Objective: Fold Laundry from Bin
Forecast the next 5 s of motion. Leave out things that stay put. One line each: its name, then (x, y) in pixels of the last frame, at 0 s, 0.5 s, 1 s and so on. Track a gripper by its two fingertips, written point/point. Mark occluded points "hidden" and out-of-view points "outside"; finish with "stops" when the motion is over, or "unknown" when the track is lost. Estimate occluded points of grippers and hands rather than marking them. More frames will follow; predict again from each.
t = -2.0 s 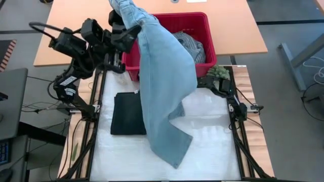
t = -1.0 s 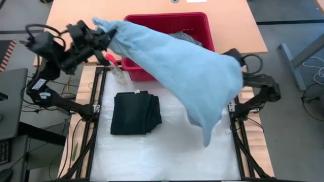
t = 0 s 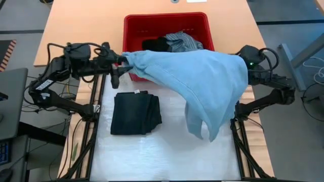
light blue jeans: (197, 81) (195, 89) (192, 98) (183, 93) (180, 92) (180, 93) (181, 92) (182, 93) (180, 95) (174, 98) (169, 100)
robot's left gripper: (131, 59)/(133, 67) (127, 63)/(129, 70) (151, 100)/(151, 108) (151, 107)/(151, 115) (153, 92)/(156, 99) (156, 82)/(159, 89) (154, 81)/(154, 81) (160, 93)/(160, 93) (166, 103)/(165, 107) (162, 97)/(159, 107) (162, 85)/(162, 94)
robot's right gripper: (191, 80)/(191, 79) (187, 78)/(187, 78) (177, 82)/(177, 82) (171, 71)/(171, 71) (169, 70)/(170, 70) (169, 70)/(170, 70) (177, 71)/(177, 71) (176, 71)/(177, 71) (167, 76)/(168, 75) (170, 80)/(170, 79) (173, 88)/(173, 87)

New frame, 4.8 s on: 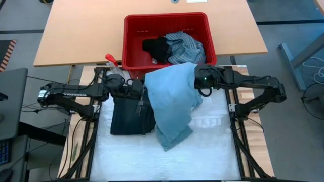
light blue jeans: (172, 100) (165, 101) (157, 101) (153, 104) (151, 105) (152, 105) (153, 106) (150, 105) (152, 103) stops
robot's left gripper: (162, 91)/(160, 100) (161, 85)/(161, 86) (145, 81)/(145, 81) (138, 88)/(138, 88) (136, 92)/(136, 92) (137, 93)/(137, 93) (137, 95)/(137, 95) (131, 93)/(131, 94) (130, 91)/(127, 95) (136, 97)/(134, 102) (137, 97)/(136, 102)
robot's right gripper: (172, 85)/(172, 85) (181, 93)/(182, 87) (196, 102)/(197, 94) (178, 104)/(180, 97) (167, 102)/(170, 95) (159, 92)/(162, 86) (156, 86)/(159, 80) (164, 83)/(164, 83) (178, 71)/(179, 70) (168, 72)/(169, 71) (167, 78)/(171, 73)

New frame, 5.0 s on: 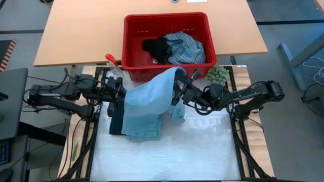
light blue jeans: (153, 105) (154, 111) (158, 116) (163, 120) (163, 120) (163, 120) (163, 120) (163, 120) (164, 118) (168, 113) (172, 112)
robot's left gripper: (137, 97)/(136, 102) (130, 106)/(130, 110) (136, 102)/(137, 106) (157, 110)/(159, 113) (154, 104)/(157, 106) (154, 104)/(157, 108) (155, 105)/(157, 108) (154, 106)/(156, 109) (154, 106)/(156, 109) (152, 100)/(154, 104) (148, 94)/(148, 99)
robot's right gripper: (167, 78)/(171, 73) (169, 92)/(173, 84) (185, 112)/(187, 103) (190, 117)/(192, 109) (191, 123)/(193, 114) (197, 120)/(201, 116) (191, 122)/(192, 117) (186, 123)/(187, 118) (181, 113)/(182, 110) (193, 101)/(193, 100) (194, 90)/(193, 89)

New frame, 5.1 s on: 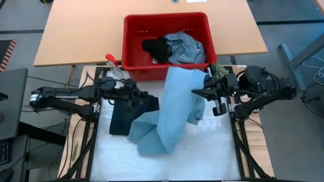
light blue jeans: (171, 111) (175, 108) (177, 95) (160, 115) (148, 127) (151, 117) (152, 113) (148, 112) (141, 114) (133, 117) (128, 112)
robot's left gripper: (150, 97)/(150, 101) (162, 102)/(163, 108) (179, 121)/(176, 128) (152, 142)/(144, 147) (148, 132)/(141, 139) (134, 124)/(126, 133) (131, 125)/(123, 135) (131, 125)/(123, 135) (132, 112)/(126, 122) (127, 98)/(122, 108) (122, 91)/(116, 101)
robot's right gripper: (193, 90)/(193, 89) (194, 79)/(194, 78) (197, 54)/(197, 53) (185, 75)/(185, 74) (183, 97)/(183, 92) (200, 92)/(200, 81) (200, 82)/(202, 71) (208, 68)/(211, 63) (194, 122)/(192, 113) (166, 133)/(166, 129) (142, 127)/(142, 127)

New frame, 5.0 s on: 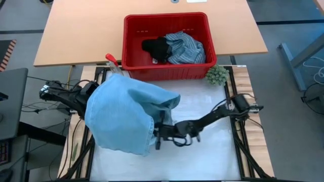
light blue jeans: (128, 112) (112, 113) (141, 104) (171, 95) (190, 95) (193, 100) (198, 108) (201, 115) (203, 115) (198, 116) (195, 117)
robot's left gripper: (122, 91)/(116, 101) (100, 103)/(92, 114) (115, 135)/(107, 144) (144, 148)/(141, 155) (149, 131)/(146, 137) (148, 116)/(141, 120) (160, 101)/(157, 109) (174, 91)/(175, 106) (173, 97)/(172, 112) (173, 92)/(174, 107) (172, 90)/(174, 105)
robot's right gripper: (142, 127)/(142, 127) (148, 100)/(148, 100) (166, 59)/(166, 59) (187, 49)/(187, 49) (204, 54)/(204, 54) (200, 66)/(200, 66) (200, 71)/(200, 71) (202, 82)/(202, 82) (208, 81)/(208, 81) (197, 85)/(197, 85) (193, 88)/(193, 88)

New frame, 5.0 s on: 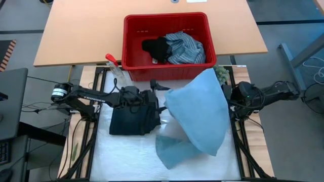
light blue jeans: (195, 117) (195, 119) (192, 115) (190, 112) (181, 102) (168, 88) (166, 80) (165, 76) stops
robot's left gripper: (172, 90)/(174, 105) (171, 90)/(174, 105) (172, 99)/(172, 100) (166, 88)/(166, 88) (153, 62)/(153, 62) (140, 41)/(140, 41) (134, 29)/(134, 30) (134, 29)/(135, 29) stops
robot's right gripper: (193, 88)/(193, 88) (192, 93)/(192, 93) (190, 94)/(190, 92) (193, 90)/(193, 85) (201, 74)/(203, 69) (189, 76)/(192, 72) (171, 94)/(172, 89) (143, 91)/(145, 88) (144, 86)/(144, 86) (180, 69)/(180, 69) (149, 90)/(149, 89)

